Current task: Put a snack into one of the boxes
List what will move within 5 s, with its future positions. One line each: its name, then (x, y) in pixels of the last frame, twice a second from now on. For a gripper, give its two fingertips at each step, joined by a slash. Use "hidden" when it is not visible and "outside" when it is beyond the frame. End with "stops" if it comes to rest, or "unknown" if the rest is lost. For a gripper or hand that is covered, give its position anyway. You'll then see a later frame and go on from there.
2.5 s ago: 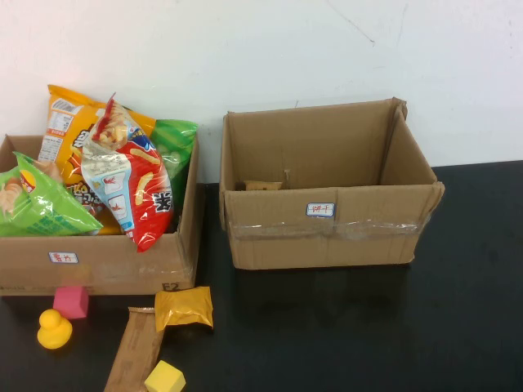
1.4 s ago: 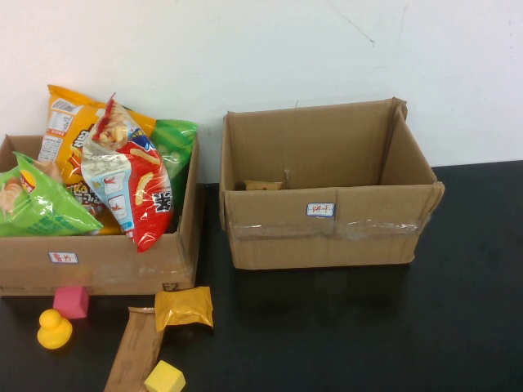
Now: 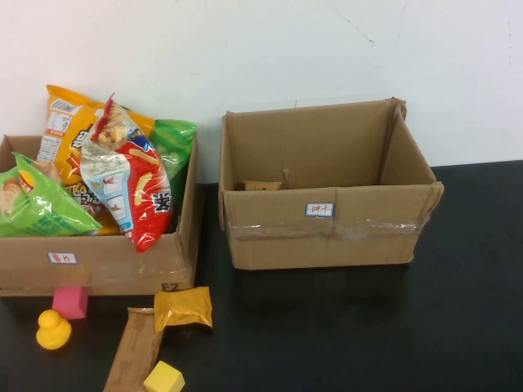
long brown snack packet: (135, 356) (135, 356) (135, 356) (135, 356) (135, 356) (133, 355) (126, 350) (160, 269) (254, 148) (285, 189) (288, 206)
small yellow snack packet: (184, 307) (184, 307) (184, 307) (184, 307) (184, 307) (185, 307) (188, 304) (195, 307) stops
robot's left gripper: outside outside (63, 302)/(118, 317) (106, 284)/(157, 298) (102, 284)/(151, 291) (107, 303)/(155, 306) (111, 312)/(143, 313) (116, 240)/(152, 244) (234, 80)/(268, 86) (246, 97)/(291, 107) (206, 208)/(236, 231)

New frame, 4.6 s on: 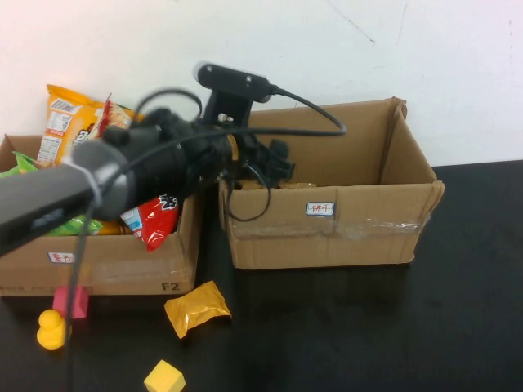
small yellow snack packet: (197, 308) (197, 308) (197, 308) (197, 308) (196, 310) (208, 296) (290, 190) (315, 120) (297, 189) (288, 201) (288, 201)
robot's left gripper: (233, 101)/(277, 113) (198, 231)/(227, 261) (202, 263)/(223, 304) (186, 256)/(207, 293) (200, 263)/(217, 291) (205, 278)/(211, 286) (293, 211)/(303, 219) (287, 55)/(299, 60) (231, 60)/(265, 68) (144, 88)/(144, 88) (4, 154)/(4, 154)

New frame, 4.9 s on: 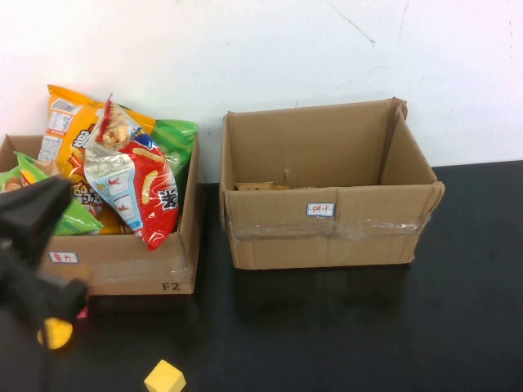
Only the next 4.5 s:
robot's left gripper: (38, 144)/(39, 144) outside outside outside outside outside outside outside outside outside

